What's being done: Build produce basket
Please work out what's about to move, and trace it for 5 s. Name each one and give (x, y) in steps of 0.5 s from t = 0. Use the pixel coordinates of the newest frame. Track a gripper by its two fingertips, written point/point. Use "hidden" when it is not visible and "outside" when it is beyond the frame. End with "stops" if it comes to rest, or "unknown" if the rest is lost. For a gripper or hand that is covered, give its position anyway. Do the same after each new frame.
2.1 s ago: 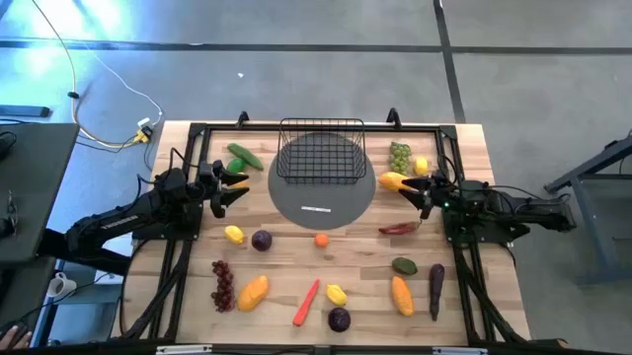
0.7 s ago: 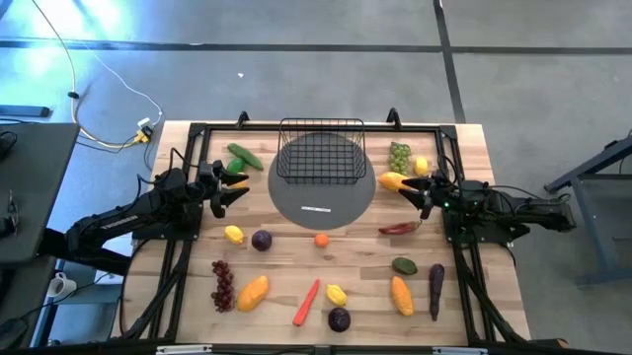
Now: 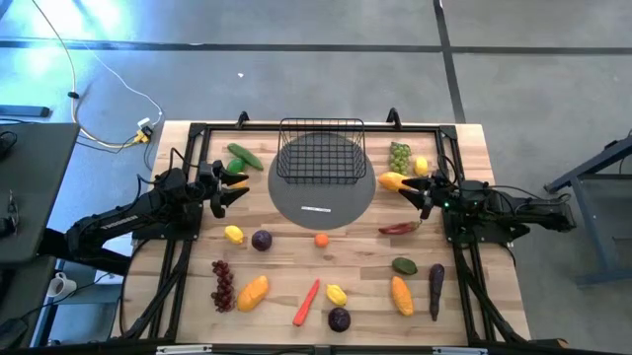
robot's left gripper: (249, 178)/(250, 189) (249, 178)/(250, 189) (249, 178)/(250, 189) (249, 178)/(250, 189) (249, 179)/(250, 189) (248, 180)/(249, 189) (238, 170)/(245, 177) (233, 171)/(244, 178) (230, 172)/(245, 180) (226, 175)/(245, 184) (227, 179)/(246, 188)

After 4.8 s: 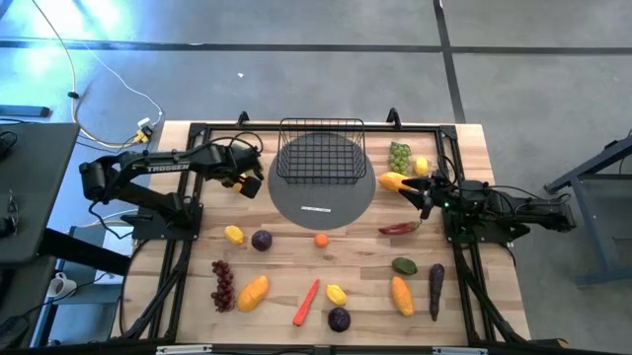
golden yellow lemon: (238, 182) (238, 182) (238, 182) (238, 182) (238, 180) hidden hidden hidden hidden (276, 131) (294, 131)
robot's left gripper: (228, 177)/(246, 187) (228, 180)/(247, 188) (229, 181)/(248, 187) (229, 179)/(248, 186) (229, 178)/(245, 184) (232, 179)/(243, 183) (235, 176)/(246, 181) (244, 163)/(255, 169) (257, 150)/(265, 158) (276, 124)/(285, 134) (293, 128)/(301, 137)

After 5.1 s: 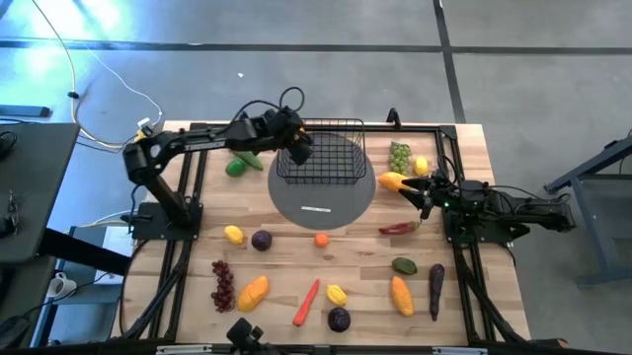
golden yellow lemon: (297, 131) (298, 141) (294, 152) stops
robot's left gripper: (293, 131)/(302, 140) (294, 142)/(303, 150) (292, 140)/(303, 150) (295, 134)/(308, 145) (293, 126)/(305, 141) (287, 135)/(300, 158) (292, 147)/(301, 172) (296, 175)/(306, 198) (295, 195)/(308, 217) (292, 211)/(306, 232) (274, 218)/(288, 241)

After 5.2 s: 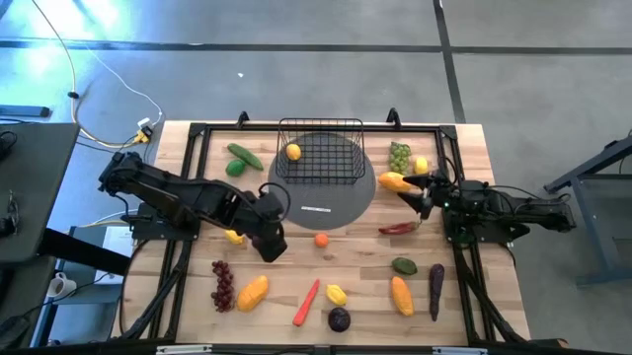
robot's left gripper: (269, 220)/(284, 243) (254, 221)/(269, 241) (245, 205)/(260, 222) (245, 188)/(258, 205) (244, 181)/(257, 197) stops
robot's right gripper: (397, 192)/(402, 179) (402, 180)/(405, 171) (417, 159)/(422, 149) (400, 164)/(413, 153) (387, 181)/(402, 168) (389, 192)/(401, 174) (389, 197)/(399, 178) (391, 195)/(402, 177) (395, 192)/(408, 175) (398, 191)/(406, 180) (398, 196)/(407, 186)

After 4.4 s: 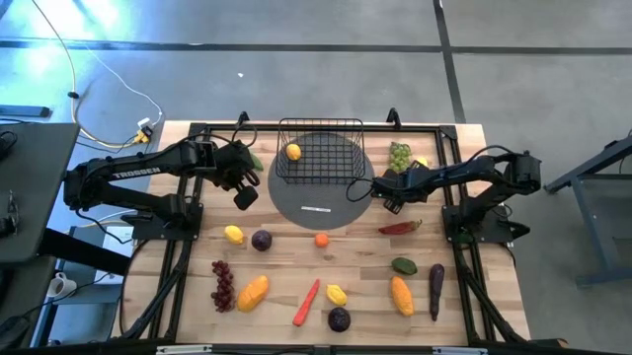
orange-yellow papaya: hidden hidden hidden hidden (387, 147) (373, 120) (353, 115) (338, 134) (335, 142) (331, 148) (326, 160)
robot's right gripper: (397, 190)/(405, 179) (398, 196)/(406, 187) (391, 193)/(402, 185) (396, 182)/(409, 176) (384, 160)/(398, 155) (364, 132)/(378, 128) (344, 129)/(357, 124) (333, 150)/(345, 144) (332, 156)/(345, 148) (333, 153)/(347, 145) (333, 151)/(350, 142)

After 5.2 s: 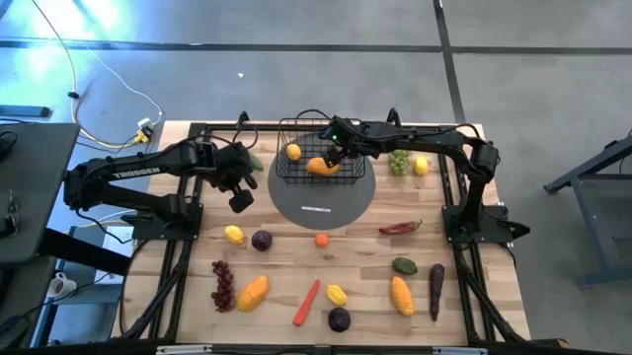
bright yellow lemon: (234, 234) (234, 234) (234, 234) (234, 234) (234, 234) (234, 234) (235, 235) (236, 238) (238, 237) (241, 234) (245, 216)
robot's left gripper: (240, 182)/(251, 201) (229, 195)/(238, 215) (231, 207)/(226, 232) (238, 216)/(225, 240) (239, 224)/(225, 247) (239, 225)/(226, 247) (237, 222)/(226, 241) (233, 232)/(226, 246) (234, 234)/(228, 244) (236, 236)/(231, 244) (244, 216)/(242, 226)
robot's right gripper: (331, 154)/(348, 146) (318, 156)/(334, 146) (313, 164)/(328, 150) (329, 146)/(346, 132) (334, 142)/(350, 127) (338, 144)/(353, 129) (339, 145)/(354, 129) (340, 146)/(355, 130) (341, 146)/(356, 130) (342, 146)/(358, 130) (350, 140)/(367, 125)

